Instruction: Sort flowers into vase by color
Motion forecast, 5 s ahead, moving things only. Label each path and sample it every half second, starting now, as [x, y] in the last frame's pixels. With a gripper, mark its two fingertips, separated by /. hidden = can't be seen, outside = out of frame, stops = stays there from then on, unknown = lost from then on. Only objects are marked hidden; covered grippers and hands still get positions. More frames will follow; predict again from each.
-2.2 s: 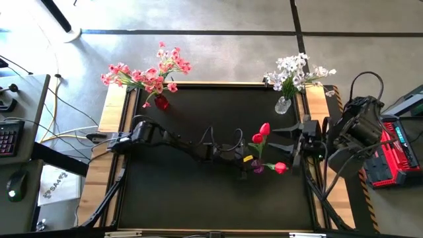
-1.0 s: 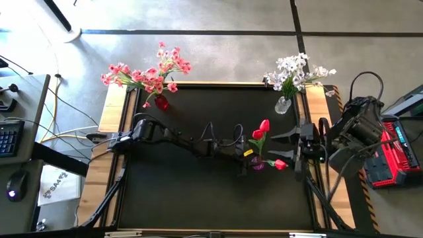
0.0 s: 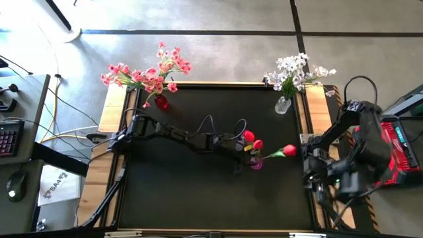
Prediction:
red tulip bunch: [263, 149] [263, 152] [260, 150] [254, 147] [249, 147] [264, 146] [285, 153] [291, 162] [289, 168] [288, 174] [288, 178]
purple glass vase: [256, 163] [256, 163] [256, 163] [256, 163] [255, 164] [267, 171] [283, 183] [289, 190] [289, 191] stops
right gripper: [305, 176]/[309, 192] [278, 170]/[282, 186] [263, 165]/[267, 181] [256, 159]/[257, 175] [254, 161]/[255, 169] [266, 166]/[266, 174] [284, 176]/[281, 184] [291, 183]/[288, 191] [290, 184]/[288, 192] [290, 184]/[288, 193] [290, 185]/[288, 197]

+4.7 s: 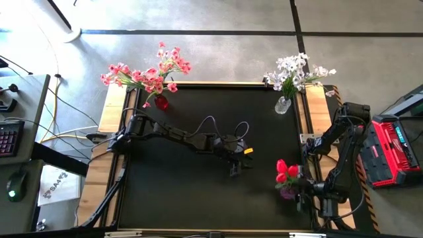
red tulip bunch: [287, 176] [288, 180] [291, 169] [266, 151] [255, 149] [247, 147] [245, 146] [244, 145] [242, 138] [242, 129] [241, 120]
purple glass vase: [288, 192] [288, 195] [289, 194] [282, 190] [279, 186] [276, 183] [273, 182] [271, 181] [267, 176] [264, 170] [260, 165]
left gripper: [255, 160]/[252, 168] [255, 160]/[252, 168] [255, 163]/[252, 171] [255, 165]/[252, 172] [252, 165]/[248, 172] [249, 166]/[245, 171] [247, 166]/[243, 172] [245, 167]/[241, 172] [245, 161]/[242, 168] [246, 155]/[243, 163] [247, 148]/[245, 158]
right gripper: [290, 184]/[288, 193] [291, 186]/[288, 200] [294, 184]/[291, 204] [293, 184]/[291, 204] [279, 176]/[278, 193] [267, 170]/[267, 185] [267, 171]/[266, 183] [266, 172]/[264, 181] [265, 167]/[261, 176] [263, 161]/[259, 169] [260, 155]/[256, 162]

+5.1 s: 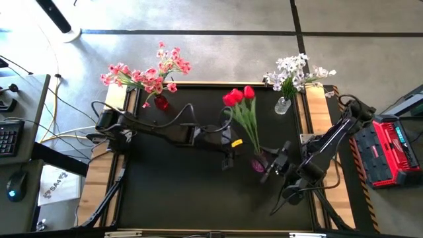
red tulip bunch: [244, 115] [261, 102] [258, 96] [232, 101] [226, 104] [239, 114] [246, 122] [251, 129] [254, 130] [253, 130] [250, 132]
purple glass vase: [260, 162] [266, 155] [270, 151] [263, 152] [262, 152] [258, 154] [254, 154] [251, 152] [249, 152] stops
left gripper: [246, 145]/[243, 156] [248, 143]/[245, 156] [262, 148]/[258, 164] [261, 145]/[256, 162] [260, 148]/[257, 160] [260, 151]/[258, 161] [258, 151]/[255, 160] [254, 150]/[252, 158] [252, 149]/[250, 157] [251, 150]/[249, 158] [250, 149]/[247, 161]
right gripper: [261, 151]/[256, 159] [267, 141]/[261, 149] [271, 135]/[264, 145] [259, 135]/[253, 146] [257, 135]/[251, 147] [267, 130]/[263, 145] [263, 134]/[261, 150] [256, 140]/[256, 155] [251, 141]/[251, 157] [248, 143]/[248, 156] [247, 145]/[247, 155]

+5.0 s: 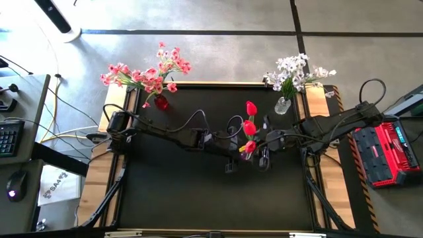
red tulip bunch: [250, 132] [258, 140] [277, 167] [291, 170] [275, 161] [244, 147] [242, 146] [238, 144] [234, 142] [234, 133] [239, 117]
purple glass vase: [246, 153] [264, 163] [279, 189] [282, 194] [281, 192] [271, 186] [269, 185] [265, 182] [260, 180] [257, 174] [257, 162]
left gripper: [250, 149]/[247, 161] [247, 153]/[240, 167] [239, 157]/[232, 169] [240, 156]/[233, 168] [241, 155]/[234, 167] [241, 155]/[234, 167] [240, 155]/[234, 167] [239, 157]/[233, 167] [238, 158]/[233, 167] [241, 158]/[236, 166] [250, 156]/[245, 166]
right gripper: [247, 145]/[247, 155] [265, 155]/[262, 164] [280, 182]/[277, 191] [286, 186]/[283, 196] [288, 181]/[285, 199] [277, 176]/[276, 192] [264, 172]/[263, 186] [261, 170]/[258, 182] [257, 169]/[253, 178] [255, 163]/[250, 170] [255, 149]/[251, 157]

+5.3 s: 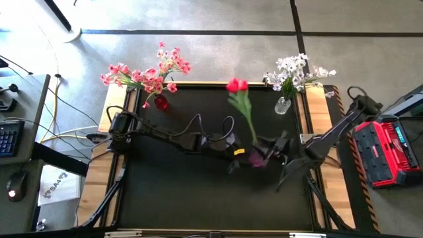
red tulip bunch: [242, 106] [244, 101] [245, 96] [245, 93] [240, 93] [238, 94] [242, 100] [254, 108] [267, 114] [276, 115] [277, 115]
purple glass vase: [257, 155] [258, 153] [260, 150] [260, 148] [260, 146] [260, 147] [259, 150] [255, 152] [252, 153] stops
left gripper: [255, 155]/[251, 166] [256, 150]/[253, 163] [258, 145]/[255, 159] [258, 142]/[256, 157] [258, 140]/[256, 155] [259, 143]/[257, 155] [260, 146]/[258, 158] [257, 148]/[255, 158] [255, 149]/[252, 158] stops
right gripper: [256, 141]/[252, 149] [257, 136]/[253, 144] [258, 131]/[254, 140] [258, 127]/[254, 137] [256, 125]/[253, 135] [256, 125]/[253, 136] [258, 131]/[255, 141] [260, 139]/[259, 150] [258, 141]/[257, 154] [256, 140]/[254, 151] [255, 142]/[254, 152]

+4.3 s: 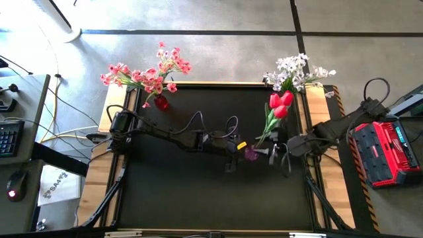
red tulip bunch: [275, 115] [277, 115] [278, 115] [278, 119] [277, 132] [281, 149] [285, 161] [290, 172] [288, 184] [253, 213] [240, 227]
purple glass vase: [251, 153] [251, 152] [253, 151] [261, 151] [273, 162] [278, 177] [280, 181] [281, 184] [281, 187] [277, 192] [273, 196]
left gripper: [254, 149]/[252, 158] [254, 149]/[252, 158] [254, 147]/[251, 159] [252, 146]/[248, 162] [247, 148]/[242, 163] [243, 149]/[237, 162] [242, 143]/[236, 156] [242, 138]/[236, 151] [242, 138]/[236, 151] [245, 136]/[239, 148] [238, 144]/[232, 155]
right gripper: [256, 139]/[254, 151] [255, 142]/[254, 152] [256, 142]/[256, 152] [263, 143]/[262, 152] [274, 154]/[272, 162] [279, 169]/[278, 177] [282, 173]/[280, 181] [284, 177]/[282, 185] [286, 174]/[286, 191] [284, 176]/[287, 194] [278, 183]/[286, 200]

